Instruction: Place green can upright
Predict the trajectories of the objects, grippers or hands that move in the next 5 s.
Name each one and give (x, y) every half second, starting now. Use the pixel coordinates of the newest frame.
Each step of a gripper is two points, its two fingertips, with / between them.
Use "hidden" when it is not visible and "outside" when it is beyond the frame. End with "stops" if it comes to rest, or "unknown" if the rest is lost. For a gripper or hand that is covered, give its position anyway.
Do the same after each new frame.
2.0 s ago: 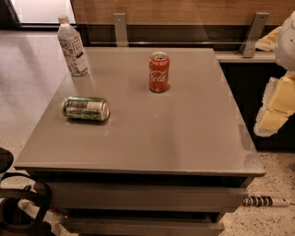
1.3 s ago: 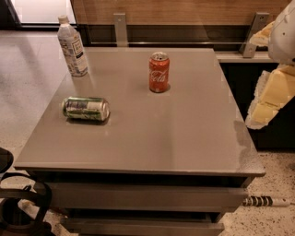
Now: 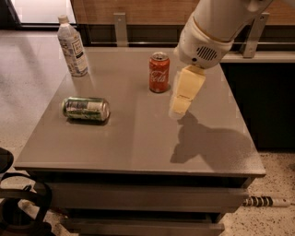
robot gripper: (175, 117)/(177, 52) (149, 114)/(152, 52) (131, 111)/(136, 51) (117, 108)/(125, 49) (101, 106)/(114, 52) (85, 108)/(104, 58) (76, 115)/(99, 64) (71, 123)/(97, 73) (73, 128)/(97, 78) (74, 131)/(94, 83) (75, 131)/(89, 90)

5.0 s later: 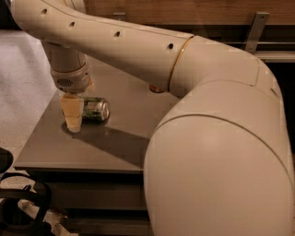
green can: (86, 110) (86, 110) (85, 109) (85, 105) (85, 93) (87, 83) (92, 75) (88, 69) (85, 71) (82, 75) (82, 79)
robot gripper: (75, 131)/(89, 90) (78, 123)/(87, 97) (78, 122)/(86, 98) (77, 118)/(86, 94) (78, 107)/(87, 84) (80, 97)/(88, 74) (84, 89)/(90, 66) (79, 85)/(84, 60) (75, 85)/(81, 57) (72, 88)/(80, 58) (72, 92)/(81, 62)

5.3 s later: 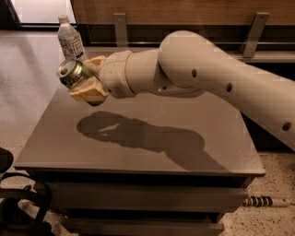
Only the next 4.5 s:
green can: (82, 82) (83, 86) (82, 89) (84, 96) (82, 100) (82, 104) (88, 108) (90, 109) stops
robot gripper: (71, 94)/(82, 65) (72, 96)/(83, 69) (70, 98)/(82, 73) (70, 104)/(84, 81) (68, 107)/(83, 85) (67, 109)/(83, 88) (72, 112)/(89, 92) (76, 113)/(93, 92) stops

